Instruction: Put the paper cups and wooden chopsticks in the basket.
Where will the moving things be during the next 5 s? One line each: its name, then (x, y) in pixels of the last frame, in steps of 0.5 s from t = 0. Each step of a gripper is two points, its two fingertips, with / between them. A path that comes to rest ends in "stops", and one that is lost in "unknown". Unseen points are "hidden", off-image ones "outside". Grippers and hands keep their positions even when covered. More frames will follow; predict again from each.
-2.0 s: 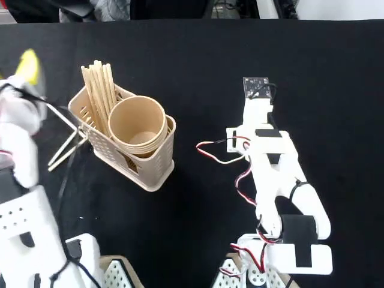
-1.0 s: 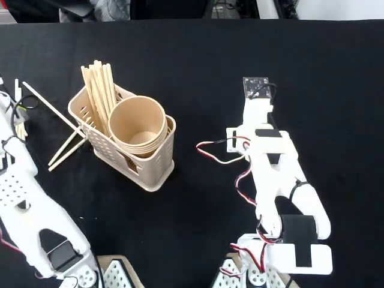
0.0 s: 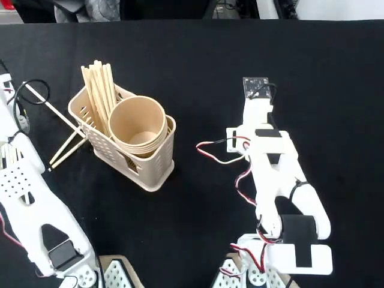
wooden chopstick: (16, 125) (21, 113) (56, 181) (47, 182) (47, 182) (47, 182) hidden (6, 111) (19, 63) (36, 52) (65, 78)
left gripper: (14, 122)/(19, 120) (19, 121)/(26, 119) (54, 196)/(62, 194) (35, 171)/(52, 167) (34, 148)/(52, 139) (39, 142)/(53, 134) (18, 122)/(25, 118) (0, 73)/(0, 70) (0, 41)/(0, 39) (6, 26)/(15, 23) (3, 26)/(22, 21)

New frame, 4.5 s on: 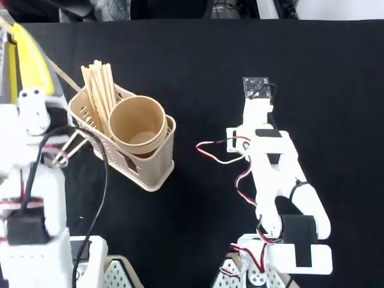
wooden chopstick: (36, 52) (65, 78) (93, 105) stops
left gripper: (6, 26)/(15, 23) (3, 26)/(22, 21) (0, 26)/(29, 18) (0, 91)/(1, 79) (0, 108)/(4, 98) (0, 113)/(8, 107) (0, 114)/(1, 111) (0, 120)/(0, 116) (0, 108)/(0, 105) (0, 83)/(0, 79) (18, 62)/(20, 58)

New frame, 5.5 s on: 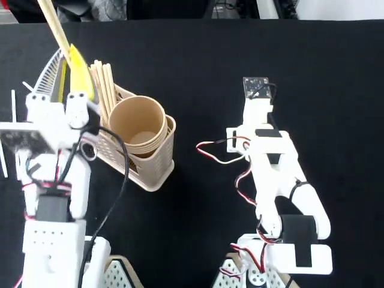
wooden chopstick: (69, 54) (83, 79) (98, 104) stops
wooden chopstick: (67, 54) hidden hidden (89, 112) stops
wooden chopstick: (0, 135) (0, 135) (0, 135) (0, 135) (0, 135) (0, 135) hidden hidden hidden hidden (29, 62)
wooden chopstick: hidden hidden (7, 133) (7, 133) (7, 133) (7, 133) hidden hidden hidden (0, 143) hidden
left gripper: (62, 47)/(71, 44) (66, 56)/(82, 51) (70, 65)/(94, 58) (12, 88)/(16, 77) (0, 123)/(0, 111) (0, 130)/(2, 119) (0, 124)/(0, 119) (0, 119)/(0, 116) (0, 114)/(0, 110) (6, 80)/(9, 77) (22, 53)/(30, 50)

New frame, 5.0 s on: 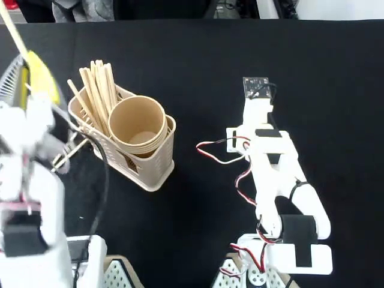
wooden chopstick: (29, 62) (67, 53) (83, 83) (85, 111) (85, 116) stops
wooden chopstick: hidden (0, 143) (0, 143) hidden (0, 143) (0, 143) hidden hidden hidden (32, 103) (34, 79)
left gripper: (22, 53)/(30, 50) (61, 47)/(70, 44) (66, 58)/(82, 52) (22, 85)/(51, 69) (2, 119)/(8, 101) (0, 131)/(0, 120) (0, 127)/(0, 119) (0, 122)/(0, 117) (8, 99)/(10, 96) (22, 65)/(28, 62) (12, 42)/(18, 39)

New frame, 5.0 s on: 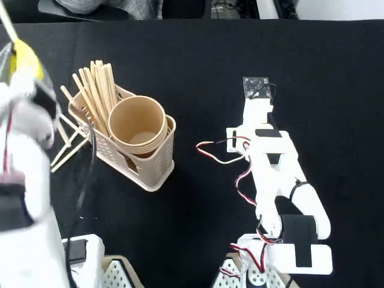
wooden chopstick: (34, 79) (36, 72) (74, 65) (121, 103) stops
wooden chopstick: hidden hidden (17, 135) (17, 135) (17, 135) (18, 135) (18, 135) hidden hidden (2, 129) (2, 154)
wooden chopstick: hidden hidden hidden hidden (25, 174) (25, 174) (31, 173) (39, 172) stops
left gripper: (12, 42)/(18, 39) (10, 48)/(12, 46) (48, 52)/(59, 48) (28, 84)/(56, 71) (0, 114)/(14, 101) (7, 109)/(20, 100) (8, 105)/(18, 99) (2, 93)/(5, 89) (0, 68)/(0, 64) (0, 96)/(0, 91) (0, 127)/(0, 122)

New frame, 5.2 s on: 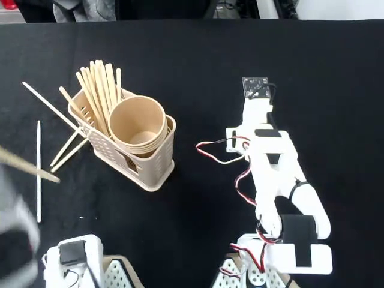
wooden chopstick: (2, 155) (29, 64) (80, 27) (83, 60) (85, 93) (86, 113) stops
left gripper: (0, 132)/(0, 127) (2, 46)/(11, 44) (74, 20)/(80, 17) (63, 20)/(73, 16) (52, 19)/(66, 15) (39, 29)/(56, 23) (24, 53)/(42, 46) (26, 82)/(44, 73) (32, 109)/(46, 101) (20, 122)/(29, 116) (1, 121)/(7, 117)

